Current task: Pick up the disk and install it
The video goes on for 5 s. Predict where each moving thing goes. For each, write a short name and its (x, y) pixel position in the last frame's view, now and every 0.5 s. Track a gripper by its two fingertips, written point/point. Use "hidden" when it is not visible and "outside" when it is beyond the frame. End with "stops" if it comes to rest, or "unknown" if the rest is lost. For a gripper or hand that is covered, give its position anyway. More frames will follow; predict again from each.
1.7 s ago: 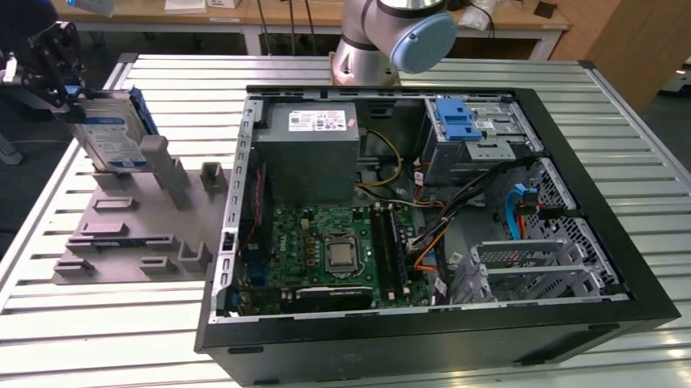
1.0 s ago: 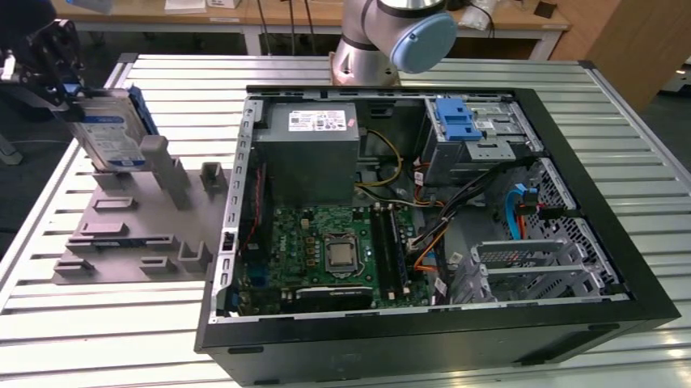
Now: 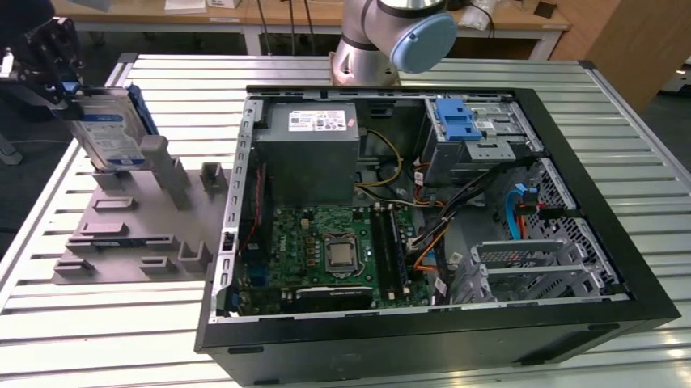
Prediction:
hard disk in blue caddy: (114, 130) (114, 130) (113, 128) (112, 126) (110, 123) (108, 119) (106, 114) (103, 109) (100, 104) (98, 100) (96, 96)
gripper: (81, 104)/(72, 117) (80, 103)/(71, 116) (79, 102)/(71, 115) (78, 101)/(70, 114) (76, 97)/(67, 110) (73, 92)/(64, 105) (69, 87)/(60, 100) (66, 82)/(57, 94) (63, 77)/(53, 89) (59, 72)/(50, 85) (57, 67)/(47, 80)

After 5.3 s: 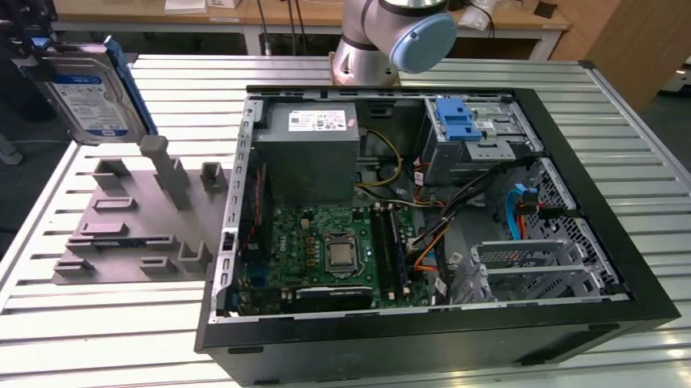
hard disk in blue caddy: (94, 94) (92, 90) (90, 85) (88, 81) (86, 77) (84, 73) (81, 68) (78, 63) (75, 57) (72, 53) (70, 48)
gripper: (55, 65)/(45, 78) (52, 60)/(42, 73) (49, 56)/(38, 68) (46, 50)/(35, 63) (42, 45)/(31, 58) (39, 40)/(28, 53) (36, 35)/(24, 47) (32, 29)/(20, 41) (28, 23)/(16, 36) (24, 17)/(11, 29) (20, 11)/(7, 23)

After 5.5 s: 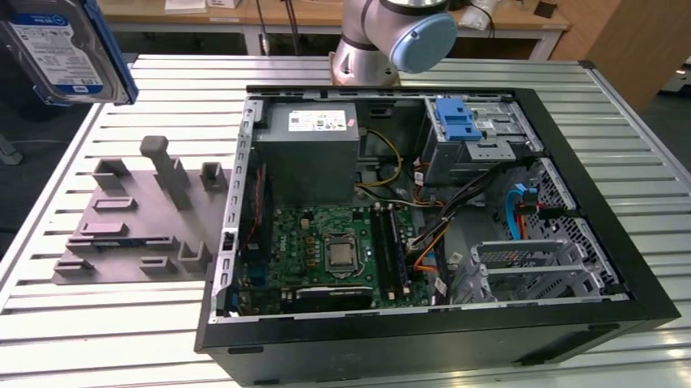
hard disk in blue caddy: (67, 43) (63, 37) (61, 33) (60, 31) (58, 35) (56, 38) (58, 40) (66, 41) (75, 41) (83, 42) (91, 42)
gripper: (16, 4)/(2, 16) outside outside outside outside outside outside outside (21, 0)/(7, 13) (33, 0)/(19, 13) (39, 1)/(25, 13)

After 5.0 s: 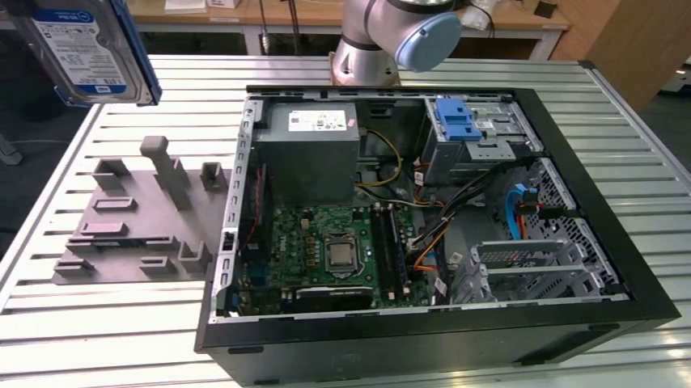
hard disk in blue caddy: (91, 42) (91, 42) (96, 42) (104, 42) (108, 43) (112, 44) (120, 46) (127, 48) (135, 50) (143, 52) (148, 55)
gripper: (39, 1)/(25, 13) (39, 1)/(26, 13) (43, 1)/(30, 13) (52, 1)/(40, 14) (59, 2)/(47, 14) (59, 3)/(47, 15) (56, 7)/(43, 20) (59, 10)/(47, 23) (73, 11)/(62, 24) (91, 12)/(80, 25) (100, 12)/(90, 25)

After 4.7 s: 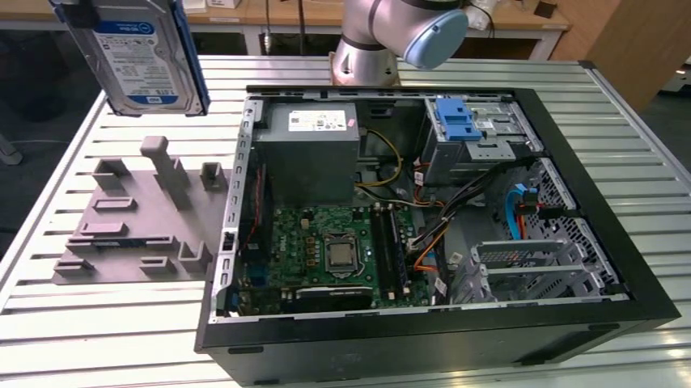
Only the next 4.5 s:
hard disk in blue caddy: (146, 53) (149, 56) (153, 59) (156, 62) (163, 65) (183, 66) (203, 66) (223, 67) (243, 67) (263, 67)
gripper: (96, 12)/(85, 25) (102, 12)/(91, 25) (101, 17)/(90, 30) (102, 22)/(91, 36) (115, 24)/(105, 38) (135, 25)/(126, 39) (158, 25)/(150, 40) (182, 26)/(175, 40) (206, 26)/(200, 40) (229, 27)/(225, 41)

